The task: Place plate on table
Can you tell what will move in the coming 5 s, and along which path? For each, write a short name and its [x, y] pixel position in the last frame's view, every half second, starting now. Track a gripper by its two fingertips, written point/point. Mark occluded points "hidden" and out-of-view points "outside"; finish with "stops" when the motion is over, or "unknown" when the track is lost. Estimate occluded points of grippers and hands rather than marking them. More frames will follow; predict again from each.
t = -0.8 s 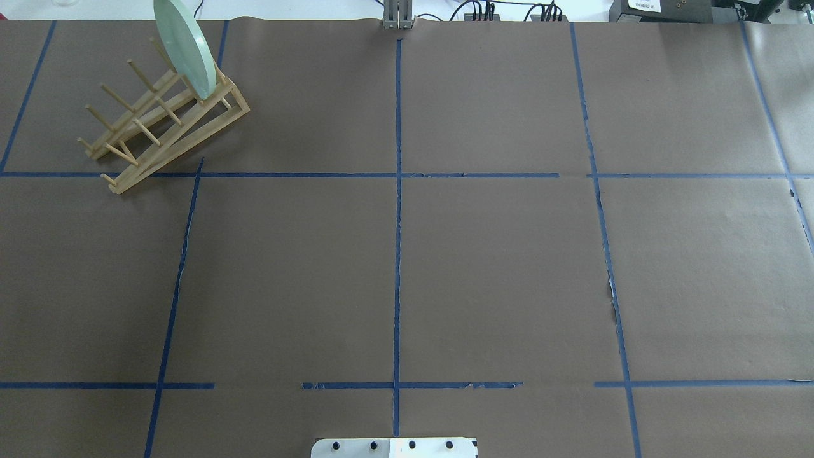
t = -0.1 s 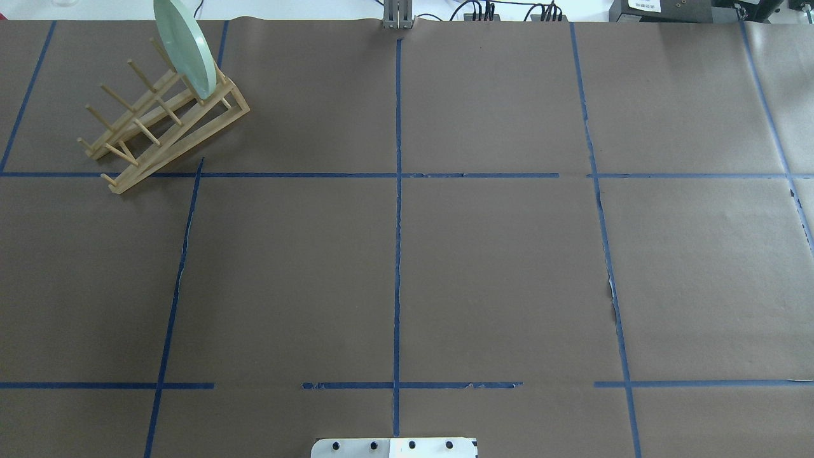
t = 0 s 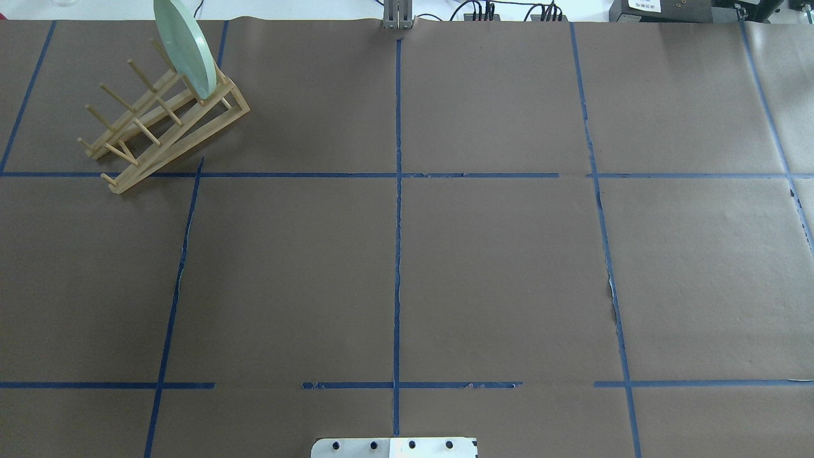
pale green plate: [186, 46] [186, 46] [186, 46] [186, 46] [186, 46] [186, 46] [186, 44] [186, 40] [187, 6] [213, 5] [255, 71]
black robot gripper: outside outside outside outside [101, 26]/[99, 17] [144, 22]/[144, 14] [164, 14]/[167, 8] [165, 4]/[172, 1] outside outside outside

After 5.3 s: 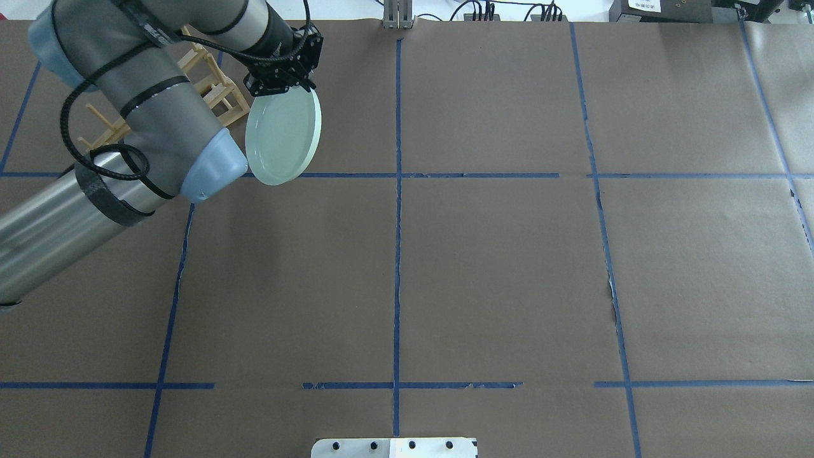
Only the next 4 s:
pale green plate: [284, 134] [278, 194] [272, 255] [276, 266] stops
black robot gripper: [309, 92]/[299, 88] [309, 159]/[302, 155] [309, 227]/[305, 222] [301, 228]/[294, 220] [248, 147]/[236, 138] [132, 71]/[120, 62] outside outside outside

